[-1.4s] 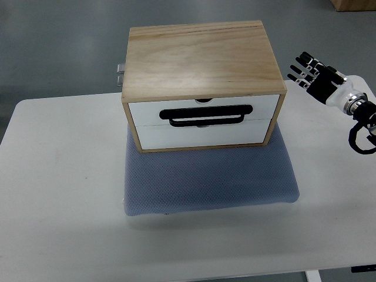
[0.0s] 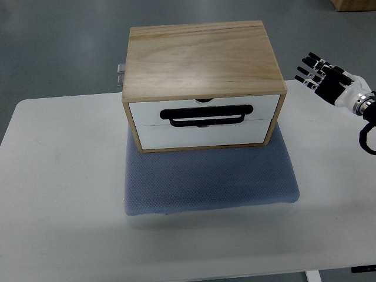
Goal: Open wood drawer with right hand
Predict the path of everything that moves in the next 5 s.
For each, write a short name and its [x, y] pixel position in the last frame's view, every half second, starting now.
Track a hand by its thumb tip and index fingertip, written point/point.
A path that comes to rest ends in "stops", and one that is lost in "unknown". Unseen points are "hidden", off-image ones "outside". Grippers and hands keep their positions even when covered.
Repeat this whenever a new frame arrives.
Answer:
white-front wooden drawer with black handle: [204, 109] [204, 109] [204, 109] [204, 109] [204, 109] [204, 109] [204, 109] [204, 110] [203, 112] [205, 118] [207, 125]
right robot hand: [303, 60]/[310, 53] [322, 58]/[332, 43] [339, 57]/[349, 26] [324, 66]/[311, 16] [281, 101]/[243, 45] [237, 143]/[192, 98] [238, 145]/[198, 102] [239, 152]/[200, 110] [239, 159]/[201, 118] [245, 172]/[202, 130] [250, 185]/[202, 143]

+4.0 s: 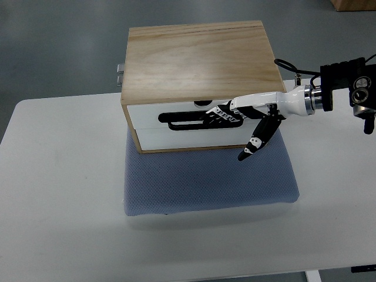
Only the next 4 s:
white-front wooden drawer with black handle: [203, 112] [205, 119] [207, 125] stops
right robot hand: [239, 159]/[201, 118] [245, 172]/[202, 131] [251, 186]/[202, 143] outside outside outside outside outside [321, 65]/[320, 59]

